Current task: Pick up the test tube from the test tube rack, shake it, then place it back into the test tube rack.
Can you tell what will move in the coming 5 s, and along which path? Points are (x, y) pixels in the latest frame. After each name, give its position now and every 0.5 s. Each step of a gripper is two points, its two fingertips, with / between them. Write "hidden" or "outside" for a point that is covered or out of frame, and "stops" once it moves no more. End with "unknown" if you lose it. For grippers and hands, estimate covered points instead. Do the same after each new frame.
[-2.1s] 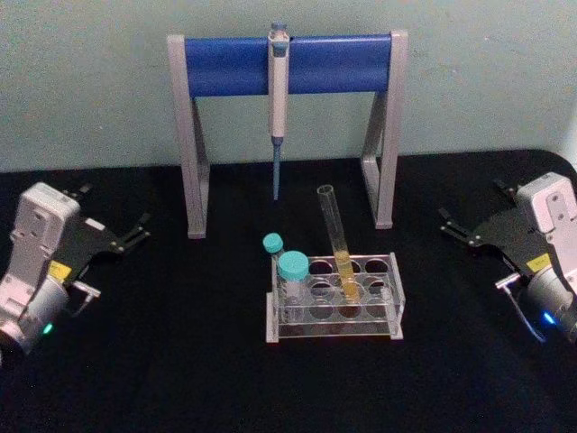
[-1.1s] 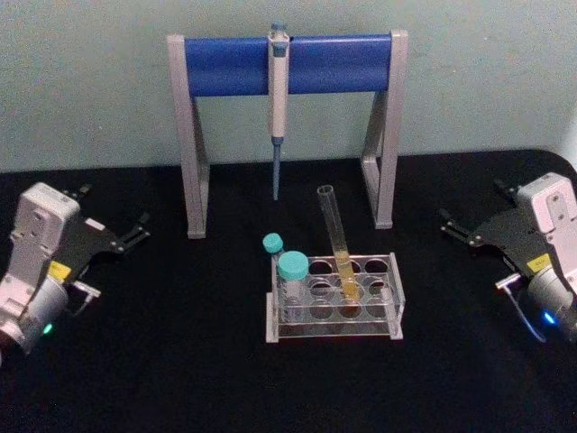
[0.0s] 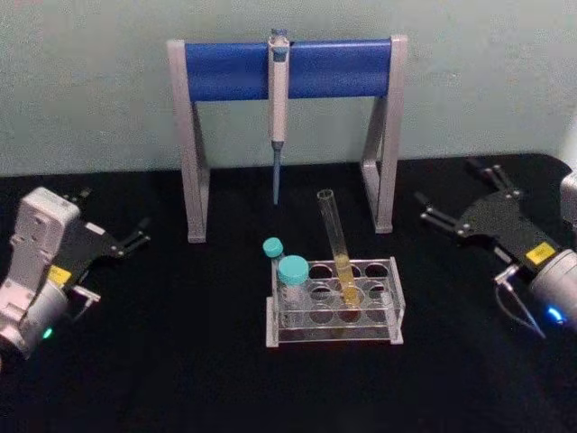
glass test tube with yellow liquid: (339, 245) (339, 245) (339, 245) (339, 245) (339, 245) (339, 245) (340, 244) (345, 230) (356, 200) (383, 147) (385, 150)
robot's right gripper: (407, 196)/(456, 162) (340, 230)/(379, 186) (311, 239)/(348, 198) (306, 243)/(342, 203) (307, 244)/(342, 204) (312, 236)/(335, 210) (321, 228)/(330, 218) (322, 227)/(330, 218) (345, 172)/(354, 163) (374, 130)/(384, 120) (375, 131)/(386, 121)

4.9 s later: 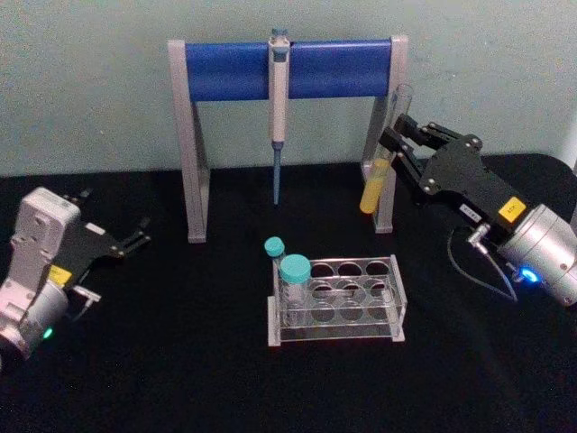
glass test tube with yellow liquid: (386, 150) (380, 158) (375, 193) (415, 200) (402, 159) (397, 177) (393, 210) (395, 181) (396, 164) (390, 197) (403, 198)
robot's right gripper: (375, 131)/(386, 121) (370, 133)/(381, 123) (362, 181)/(368, 169) (409, 185)/(415, 171) (389, 146)/(399, 133) (358, 152)/(366, 141) (381, 193)/(386, 181) (402, 173)/(410, 160) (375, 144)/(385, 133) (365, 178)/(371, 167) (392, 182)/(399, 171)

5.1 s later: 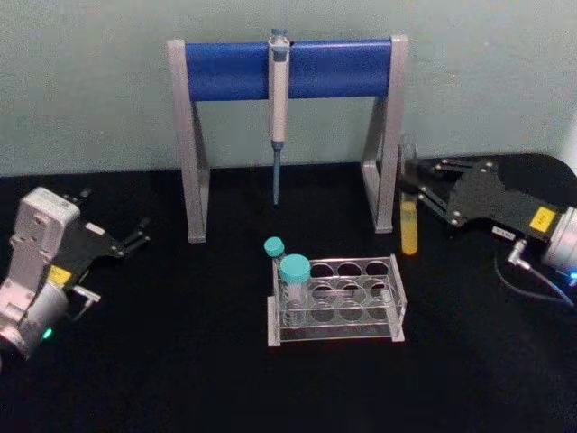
glass test tube with yellow liquid: (408, 194) (394, 161) (358, 176) (372, 189) (382, 191) (381, 189) (375, 190) (359, 203) (350, 221) (347, 234) (346, 245)
robot's right gripper: (393, 176)/(401, 165) (377, 143)/(387, 133) (348, 155)/(356, 144) (371, 178)/(377, 166) (372, 177)/(378, 165) (371, 174)/(378, 163) (368, 174)/(375, 162) (346, 189)/(353, 178) (337, 206)/(344, 195) (334, 218)/(340, 208) (331, 227)/(337, 217)

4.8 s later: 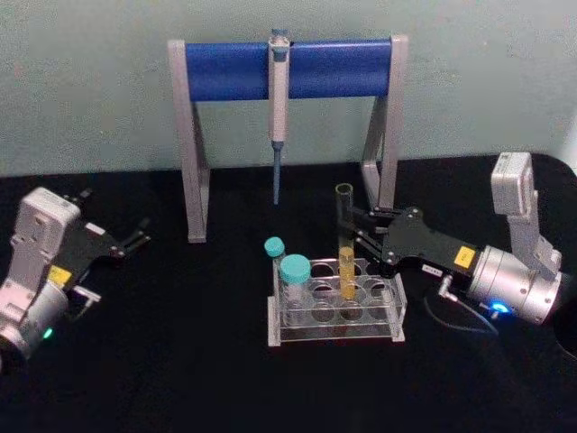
robot's right gripper: (332, 223)/(338, 213) (330, 231)/(337, 221) (330, 234)/(337, 224) (330, 235)/(336, 225) (330, 235)/(337, 224) (322, 244)/(340, 214) (319, 252)/(346, 208) (320, 250)/(347, 206) (379, 158)/(427, 128) (410, 202)/(462, 178) (412, 223)/(461, 200)

